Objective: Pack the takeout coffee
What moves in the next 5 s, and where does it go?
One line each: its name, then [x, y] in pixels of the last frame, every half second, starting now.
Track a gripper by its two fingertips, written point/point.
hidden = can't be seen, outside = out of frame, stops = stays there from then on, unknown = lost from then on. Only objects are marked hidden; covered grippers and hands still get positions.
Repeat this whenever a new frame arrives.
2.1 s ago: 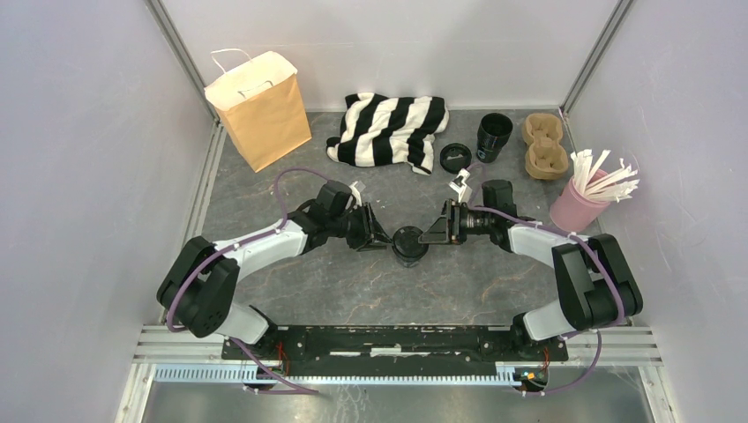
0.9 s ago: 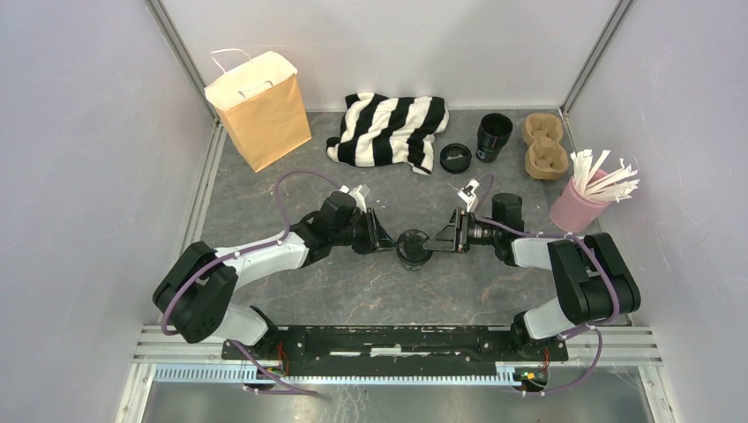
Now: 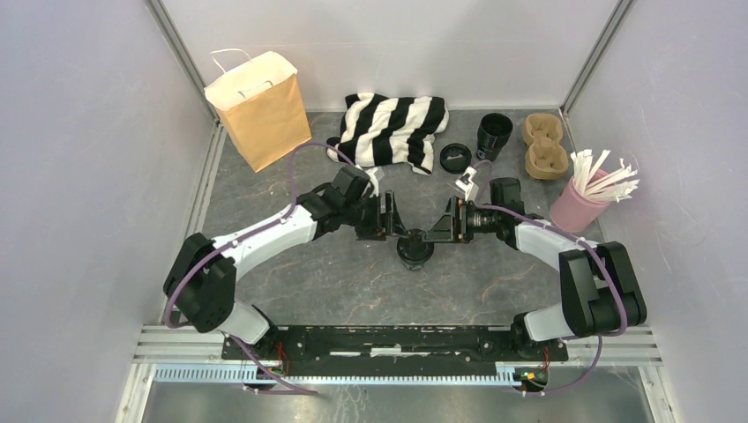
robot's left gripper: [386, 238]/[407, 235] [396, 238]/[409, 236] [394, 249]/[402, 248] [388, 249]/[405, 247] [391, 250]/[407, 247] [387, 260]/[400, 256] [406, 242]/[418, 238] [398, 239]/[417, 234] [388, 235]/[407, 229] [390, 243]/[398, 238] [393, 243]/[399, 240]
robot's right gripper: [423, 237]/[433, 239] [426, 241]/[432, 242] [425, 251]/[428, 252] [423, 238]/[432, 239] [429, 246]/[440, 246] [428, 248]/[435, 249] [427, 254]/[433, 256] [425, 252]/[432, 254] [426, 247]/[432, 250] stops

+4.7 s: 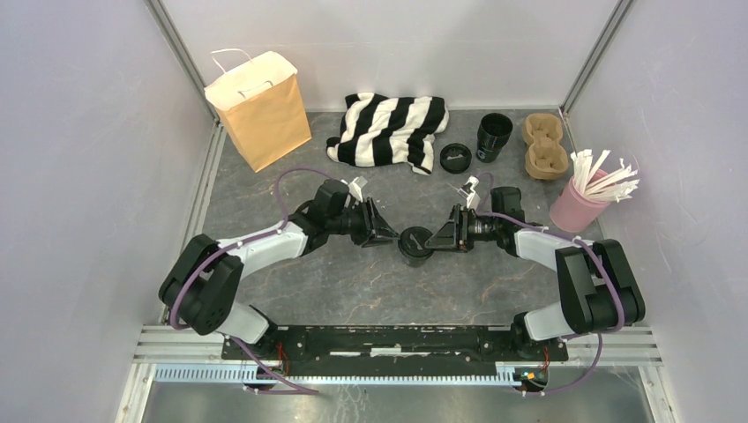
robot's left gripper: [393, 240]/[399, 237] [394, 246]/[400, 243] [395, 245]/[400, 243] [396, 243]/[402, 240] [391, 236]/[404, 231] [389, 234]/[404, 229] [396, 231]/[411, 226] [400, 236]/[408, 233] [399, 236]/[409, 232] [391, 236]/[410, 229] [369, 211]/[393, 205]
robot's right gripper: [426, 244]/[432, 247] [426, 243]/[431, 246] [427, 239]/[432, 243] [429, 240]/[433, 244] [427, 234]/[434, 240] [428, 226]/[435, 231] [431, 226]/[435, 231] [431, 232]/[434, 236] [432, 234]/[434, 237] [427, 225]/[439, 230] [408, 219]/[433, 205]

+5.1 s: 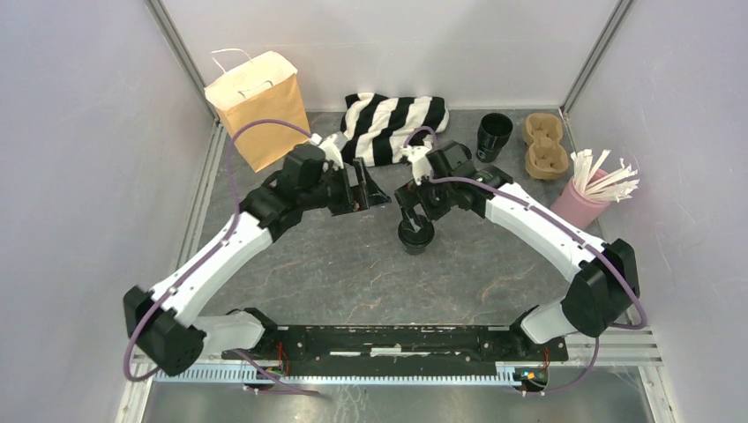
black coffee cup with lid: [416, 234] [416, 234] [416, 234] [417, 233] [452, 230] [481, 225] [486, 223] stops
robot's left gripper: [366, 205]/[390, 200] [356, 186]/[382, 184] [342, 152]/[371, 157] [341, 149]/[370, 155] [338, 141]/[368, 150] [336, 140]/[367, 151] [334, 138]/[366, 152] [336, 139]/[368, 152] [337, 138]/[369, 151] [335, 140]/[368, 154] [331, 142]/[364, 159]
robot's right gripper: [405, 224]/[430, 207] [405, 233]/[430, 213] [403, 237]/[428, 218] [406, 236]/[429, 219] [425, 228]/[451, 217] [472, 223]/[502, 221] [474, 217]/[504, 216] [474, 224]/[508, 222] [475, 215]/[509, 212] [502, 179]/[537, 180] [537, 129]/[555, 133]

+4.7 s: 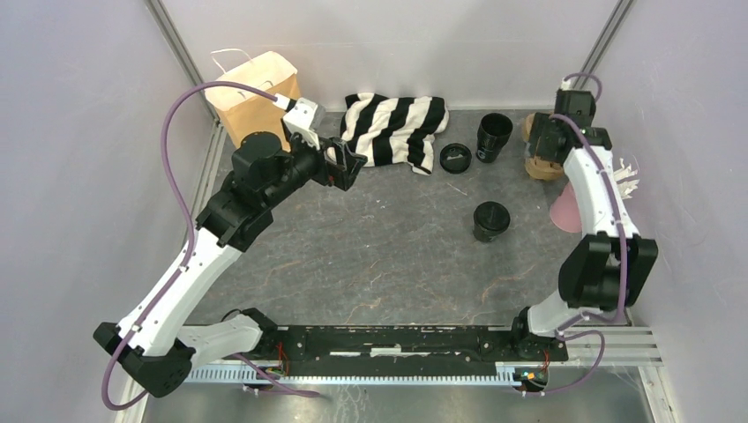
robot's right gripper: [532, 153]/[560, 158] [534, 131]/[549, 134] [530, 141]/[542, 143] [532, 138]/[539, 139] [534, 139]/[539, 140] [535, 141]/[538, 141] [537, 141]/[537, 141] [537, 136]/[537, 136] [534, 144]/[546, 149] [531, 146]/[536, 148] [530, 143]/[535, 146]

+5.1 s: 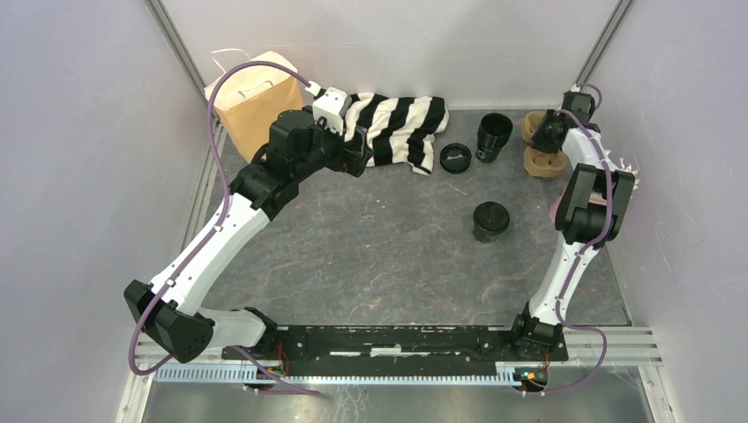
brown cardboard cup carrier: [543, 143] [543, 143] [541, 142] [538, 139] [536, 135] [508, 135] [469, 140] [442, 147] [426, 154] [426, 152] [421, 157]
brown paper bag: [261, 112] [261, 112] [261, 112] [261, 112] [261, 112] [261, 112] [261, 112] [261, 112] [261, 112] [261, 113] [263, 128]
robot's left gripper: [339, 137]/[371, 151] [339, 137]/[371, 150] [339, 137]/[371, 151] [340, 137]/[373, 151] [341, 137]/[373, 152] [339, 136]/[371, 150] [328, 133]/[362, 146] [246, 76]/[282, 67] [229, 91]/[251, 64] [248, 98]/[252, 72] [248, 101]/[248, 100]
robot's right gripper: [529, 142]/[534, 145] [531, 143]/[533, 144] [534, 139]/[535, 140] [536, 141]/[537, 142] [531, 134]/[532, 135] [544, 114]/[545, 115] [460, 147]/[461, 147] [455, 157]/[456, 156] [432, 180]/[433, 179] stops

